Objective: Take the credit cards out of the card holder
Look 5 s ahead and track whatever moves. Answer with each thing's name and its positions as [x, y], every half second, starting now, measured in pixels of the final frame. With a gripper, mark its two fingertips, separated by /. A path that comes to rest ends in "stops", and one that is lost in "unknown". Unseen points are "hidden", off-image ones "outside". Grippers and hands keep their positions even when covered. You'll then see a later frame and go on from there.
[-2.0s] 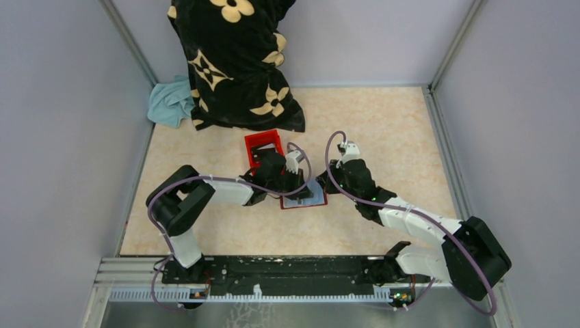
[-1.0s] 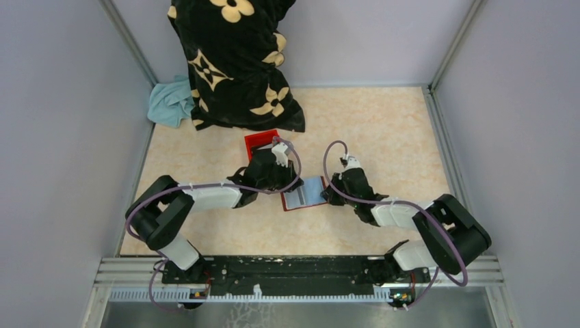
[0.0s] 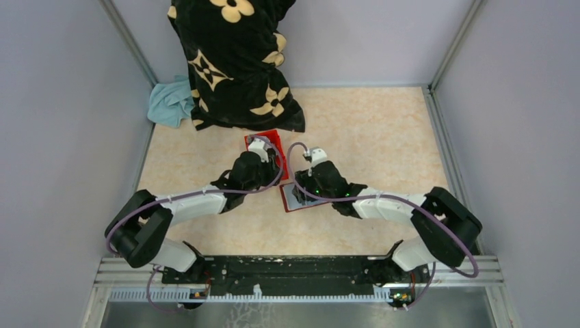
robot's left gripper: [277, 171]/[283, 171] [254, 165]/[268, 163] [250, 166]/[265, 164] [252, 167]/[267, 165] [254, 168]/[269, 166] [256, 169]/[271, 168] [257, 169]/[272, 167] [258, 169]/[273, 168] [258, 169]/[272, 168] [258, 169]/[272, 168] [276, 178]/[285, 178]
robot's right gripper: [293, 191]/[307, 186] [283, 196]/[300, 188] [288, 196]/[303, 189] [291, 194]/[298, 191] [288, 194]/[300, 189] [293, 191]/[301, 188] [288, 202]/[298, 197] [292, 204]/[301, 200] [298, 203]/[299, 202] [298, 202]/[299, 201] [309, 184]/[309, 183]

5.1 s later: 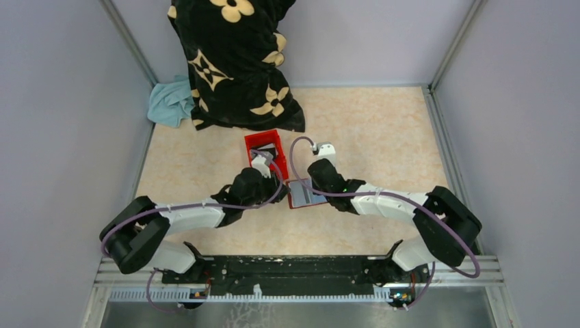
red card holder: [309, 192] [309, 191] [310, 191] [314, 190] [317, 189] [322, 189] [324, 189] [324, 189] [322, 189] [317, 190] [317, 190]
robot's left gripper: [286, 187]/[288, 187] [293, 201]/[293, 201] [292, 201]/[292, 201] [295, 198]/[295, 198] [298, 195]/[298, 195] [300, 194]/[300, 194] [300, 195]/[300, 195] [305, 196]/[305, 196] [308, 194]/[308, 194] [306, 195]/[306, 195] [302, 200]/[302, 200]
robot's right gripper: [315, 180]/[316, 180] [316, 183]/[317, 183] [319, 188]/[319, 188] [317, 189]/[317, 189] [315, 192]/[316, 192] [327, 190]/[327, 190] [341, 189]/[341, 189] [353, 186]/[353, 186] [347, 187]/[347, 187] [343, 193]/[343, 193] [336, 184]/[336, 184]

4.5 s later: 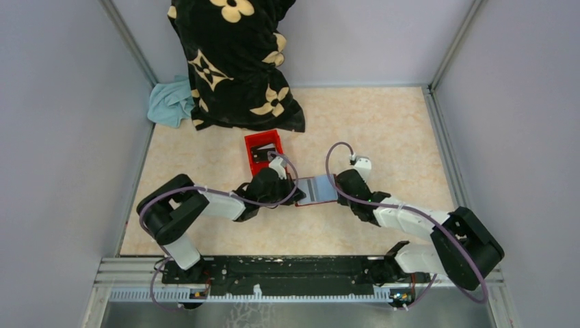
robot's left gripper: [305, 195]/[305, 195] [302, 200]/[302, 200] [298, 202]/[298, 202] [295, 200]/[295, 200] [295, 199]/[295, 199] [296, 195]/[296, 195] [297, 196]/[297, 196] [298, 197]/[298, 197] [300, 197]/[300, 197] [305, 197]/[305, 197] [309, 196]/[309, 196]
robot's right gripper: [343, 193]/[343, 193] [335, 183]/[336, 183] [327, 185]/[327, 185] stops

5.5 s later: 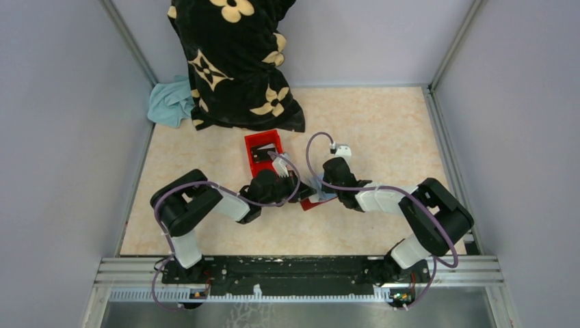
robot's right gripper: [324, 181]/[324, 181] [332, 187]/[333, 187] [332, 180]/[332, 180] [337, 181]/[337, 181] [331, 179]/[332, 179] [330, 185]/[331, 185] [330, 185]/[330, 185] [329, 185]/[329, 185] stops

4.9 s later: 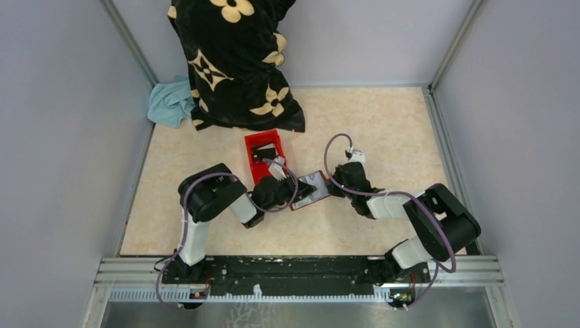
robot's left gripper: [314, 188]/[316, 188] [310, 193]/[311, 192] [307, 195]/[308, 194] [306, 196]/[306, 196] [308, 195]/[310, 194] [303, 195]/[305, 194] [303, 195]/[305, 194] [305, 196]/[307, 195] [306, 198]/[307, 197] [309, 202]/[310, 201] [309, 203]/[310, 202]
robot's right gripper: [326, 184]/[326, 184] [324, 185]/[324, 185] [324, 185]/[324, 185] [324, 185]/[324, 185] [324, 185]/[324, 185] [317, 196]/[318, 196] [315, 203]/[315, 203] [315, 203]/[316, 203] [317, 202]/[317, 202] stops

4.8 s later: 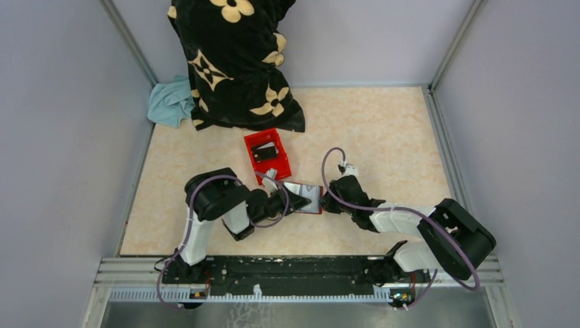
robot's right gripper: [320, 201]/[320, 201] [321, 201]/[321, 201] [321, 201]/[321, 201] [320, 200]/[321, 200] [325, 200]/[325, 200] [335, 197]/[335, 197] [338, 192]/[339, 192] [330, 184]/[340, 185] [327, 188]/[338, 189] [329, 189]/[329, 189] [327, 188]/[327, 188]

